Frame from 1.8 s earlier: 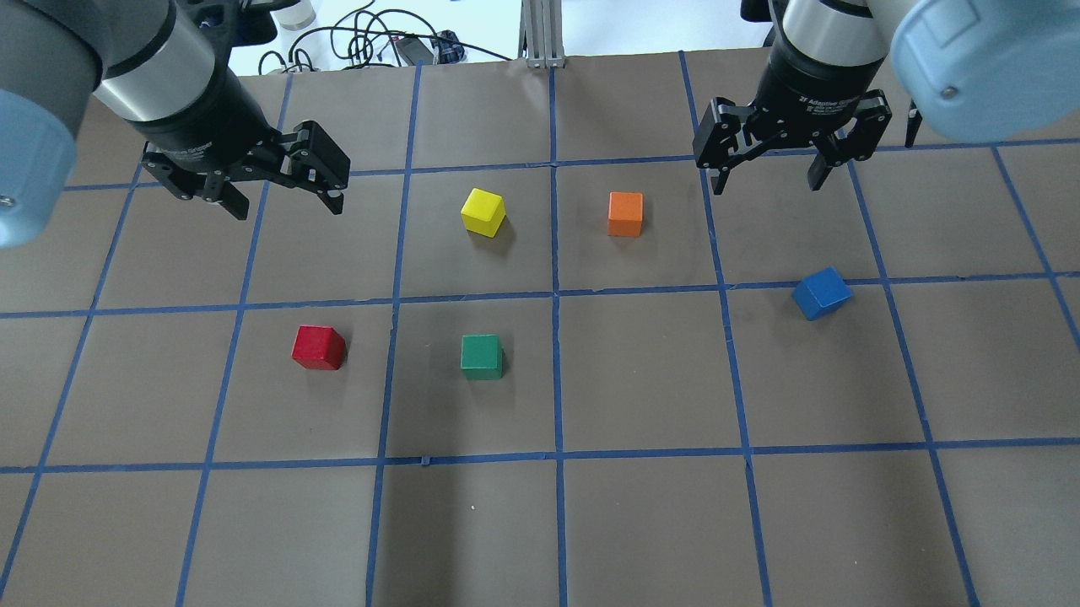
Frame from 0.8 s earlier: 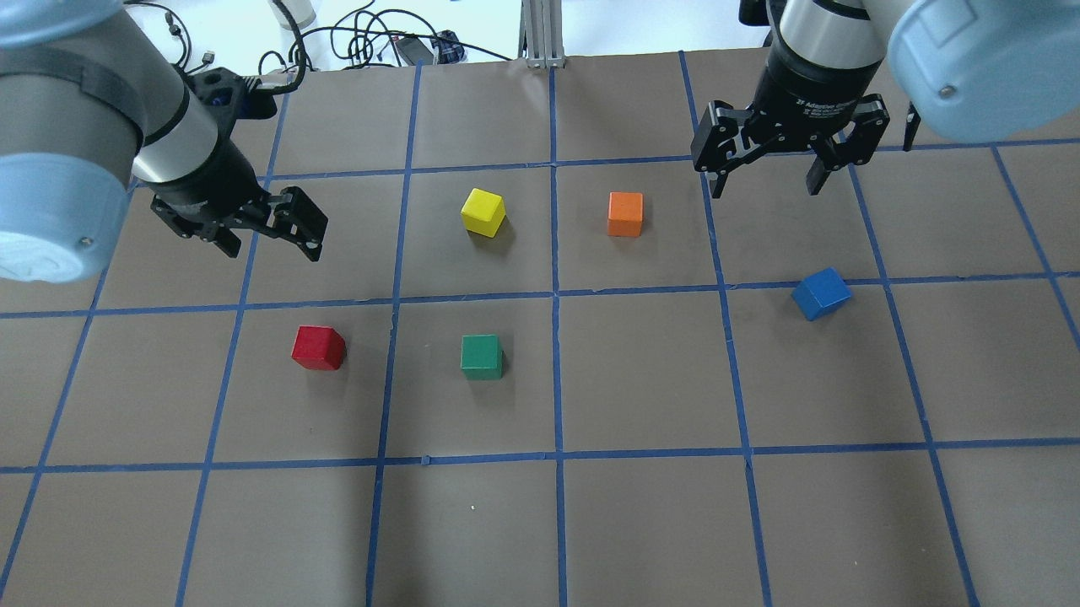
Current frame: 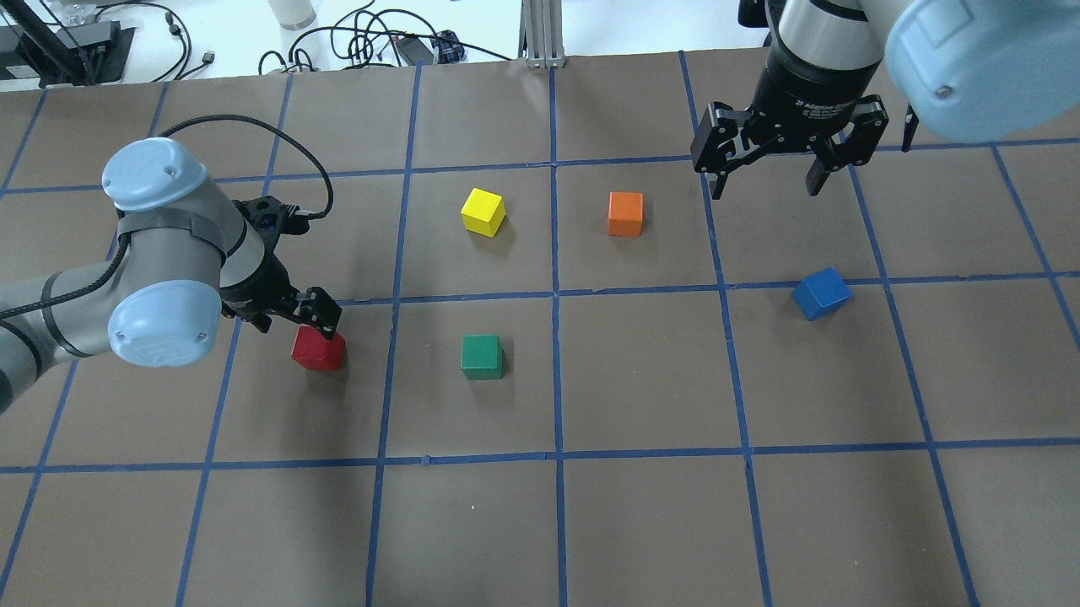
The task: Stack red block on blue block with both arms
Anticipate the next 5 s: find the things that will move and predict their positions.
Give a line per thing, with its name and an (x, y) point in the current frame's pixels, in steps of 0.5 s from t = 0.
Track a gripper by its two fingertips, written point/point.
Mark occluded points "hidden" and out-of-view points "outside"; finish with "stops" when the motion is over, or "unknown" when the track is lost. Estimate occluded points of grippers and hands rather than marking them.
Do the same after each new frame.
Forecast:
red block: (319, 347) (316, 346) (312, 339) (381, 286) (483, 256) (563, 275) (595, 298) (606, 315) stops
robot's left gripper: (269, 328)/(329, 334) (281, 350)/(334, 356) (290, 341)/(324, 345) (341, 282)/(377, 286) (463, 252)/(501, 254) (550, 275)/(587, 275) (582, 306)/(618, 306) (579, 311)/(628, 312) (525, 281)/(591, 278) (391, 227)/(463, 223) (282, 206)/(360, 201)
robot's right gripper: (717, 192)/(805, 189) (718, 191)/(806, 189) (718, 192)/(806, 189) (719, 192)/(807, 189) (719, 191)/(807, 188) (719, 191)/(807, 188) (718, 190)/(807, 187) (718, 189)/(807, 187) (715, 195)/(803, 193) (687, 229)/(768, 232) (629, 283)/(698, 287)

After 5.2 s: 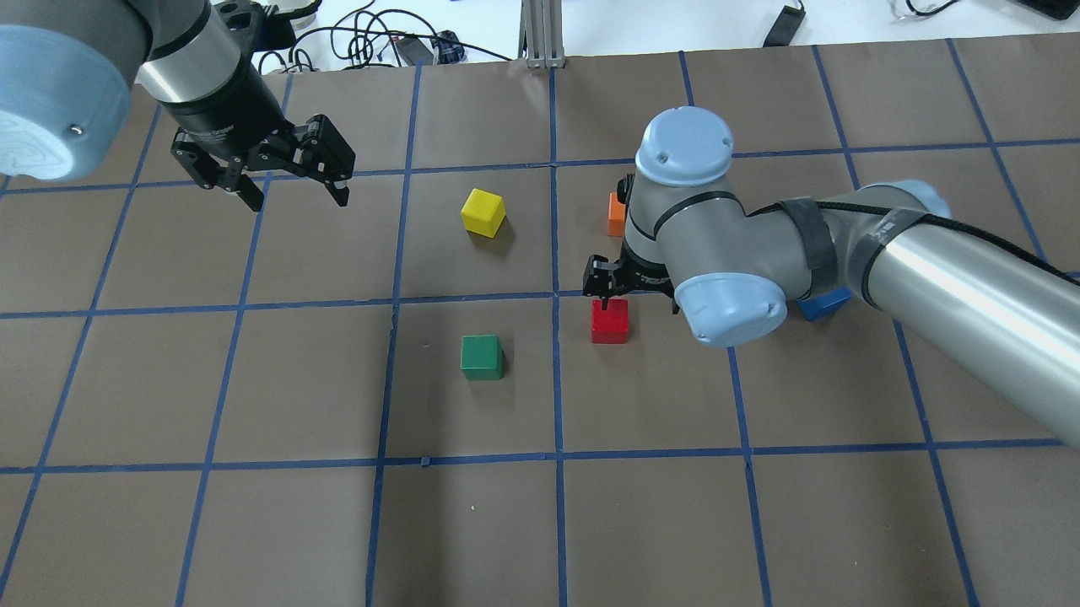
red block: (611, 320) (611, 320) (662, 303) (718, 285) (775, 266) (847, 262) (857, 272) (852, 286) (846, 285) (842, 284) (839, 278)
robot's left gripper: (266, 204)/(345, 199) (255, 214)/(335, 211) (256, 220)/(336, 217) stops
robot's right gripper: (612, 298)/(677, 302) (588, 307)/(649, 313) (578, 310)/(637, 316) (611, 299)/(647, 300) (739, 259)/(779, 258) (829, 260)/(867, 250) (833, 279)/(868, 267) (828, 285)/(861, 272) (823, 289)/(856, 276) (816, 283)/(849, 271) (815, 275)/(848, 263)

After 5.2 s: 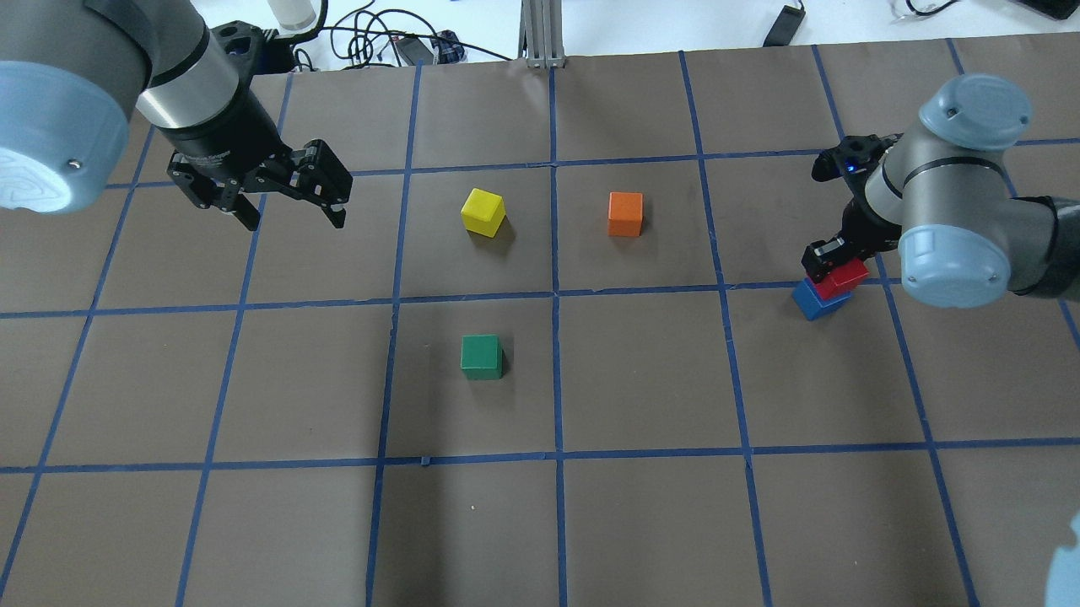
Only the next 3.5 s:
robot's right gripper: (815, 274)/(848, 262) (815, 273)/(848, 261) (813, 275)/(846, 263) (811, 278)/(846, 265) (822, 261)/(881, 237) (809, 202)/(881, 183) (759, 182)/(845, 171) (717, 173)/(804, 169)

